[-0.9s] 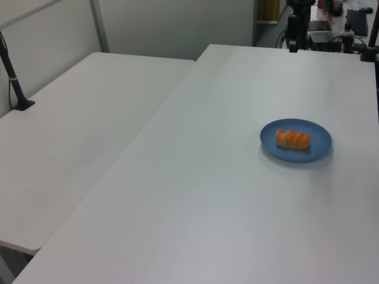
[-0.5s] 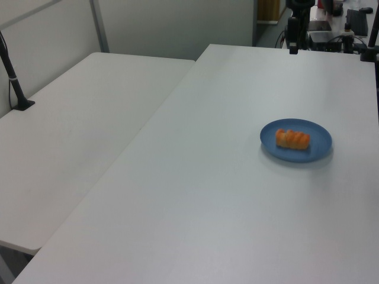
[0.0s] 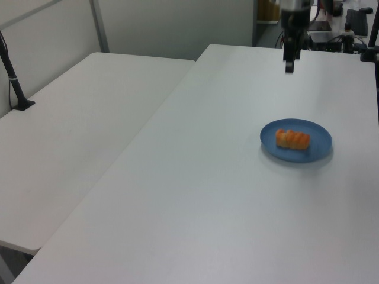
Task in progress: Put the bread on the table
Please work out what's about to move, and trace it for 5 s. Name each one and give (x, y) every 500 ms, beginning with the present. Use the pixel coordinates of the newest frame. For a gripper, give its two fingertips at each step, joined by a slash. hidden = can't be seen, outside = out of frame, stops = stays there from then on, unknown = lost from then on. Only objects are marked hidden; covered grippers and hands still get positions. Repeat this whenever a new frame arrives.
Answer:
orange bread loaf: (293, 140) (293, 140) (293, 140) (293, 139) (297, 131) (300, 102) (300, 65) (304, 52) (316, 42) (311, 52) (313, 76)
gripper: (296, 63)/(290, 76) (296, 103)/(291, 117) (295, 124)/(290, 138) (293, 137)/(290, 147) (296, 134)/(295, 137) (300, 105)/(299, 108) (299, 66)/(298, 69) (304, 55)/(303, 57) (316, 44)/(316, 46) (309, 56)/(308, 58) (313, 78)/(313, 81)

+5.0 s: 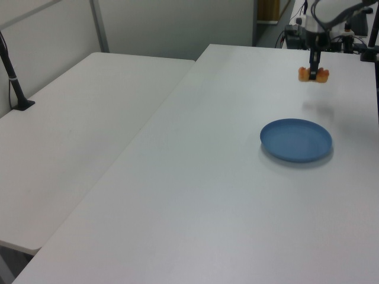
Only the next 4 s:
orange bread loaf: (313, 75) (315, 88) (313, 96) stops
gripper: (313, 77)/(312, 79) (314, 89)/(314, 93) (313, 96)/(313, 100) (314, 90)/(313, 101) (314, 85)/(313, 97) (319, 54)/(317, 64) (321, 22)/(320, 31) (303, 27)/(300, 37) (292, 38)/(286, 50)

